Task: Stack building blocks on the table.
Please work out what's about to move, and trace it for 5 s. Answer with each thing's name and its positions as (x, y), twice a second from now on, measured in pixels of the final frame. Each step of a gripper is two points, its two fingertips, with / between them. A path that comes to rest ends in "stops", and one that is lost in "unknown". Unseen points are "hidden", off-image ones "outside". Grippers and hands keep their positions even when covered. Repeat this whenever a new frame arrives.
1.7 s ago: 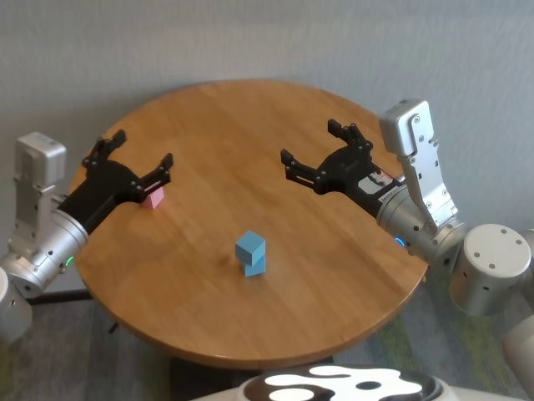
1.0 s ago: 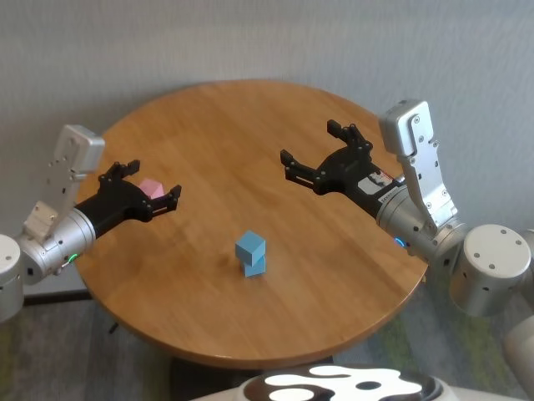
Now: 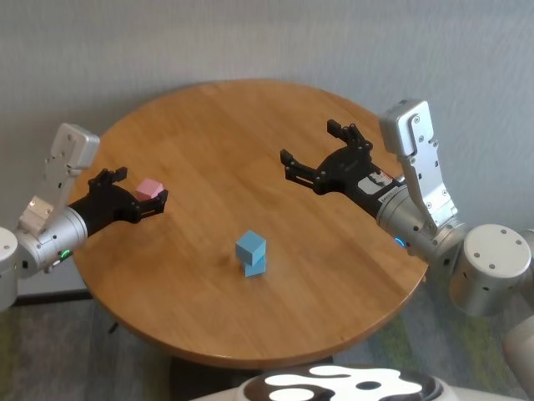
left gripper: (124, 171)/(165, 193) (126, 169)/(166, 191) (127, 167)/(166, 188) (128, 168)/(166, 189) (128, 172)/(166, 192) (130, 172)/(167, 192) (129, 174)/(167, 193) (128, 176)/(166, 195) (129, 179)/(165, 196) (132, 182)/(164, 198) (136, 185)/(160, 196)

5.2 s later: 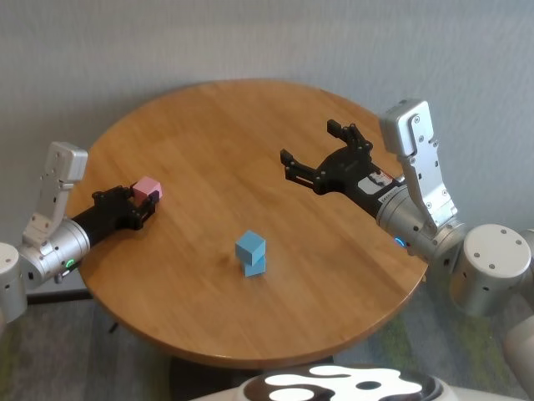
pink cube block: (148, 191) (148, 190) (163, 198) (168, 199) (168, 195) (172, 193) (189, 189) (218, 191) (254, 208) (255, 226) (254, 229)
left gripper: (138, 186)/(157, 195) (138, 185)/(156, 194) (153, 192)/(172, 203) (158, 192)/(176, 205) (158, 189)/(175, 202) (163, 186)/(181, 200) (180, 181)/(198, 197) (209, 183)/(227, 200) (245, 200)/(263, 218) (247, 216)/(264, 236) (246, 219)/(263, 238)

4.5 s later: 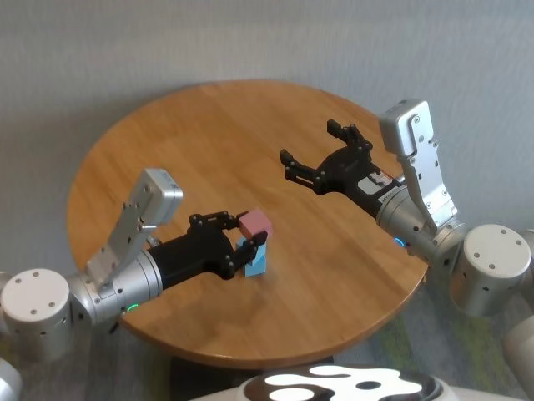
pink cube block: (255, 226) (254, 229) (254, 232) stops
left gripper: (247, 216)/(264, 236) (246, 219)/(263, 238) (246, 222)/(262, 241) stops

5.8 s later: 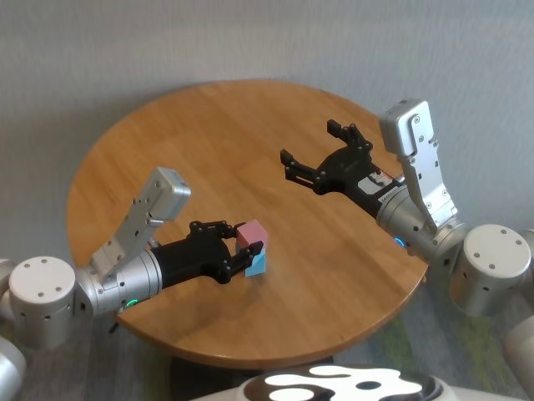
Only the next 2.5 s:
left gripper: (245, 227)/(260, 246) (244, 224)/(264, 248) (233, 205)/(264, 241) (187, 163)/(230, 195) (152, 131)/(204, 159) (158, 135)/(208, 160)
right gripper: (284, 154)/(331, 124) (284, 154)/(331, 124) (284, 154)/(331, 124) (288, 151)/(338, 121) (294, 149)/(346, 117) (303, 151)/(360, 114)

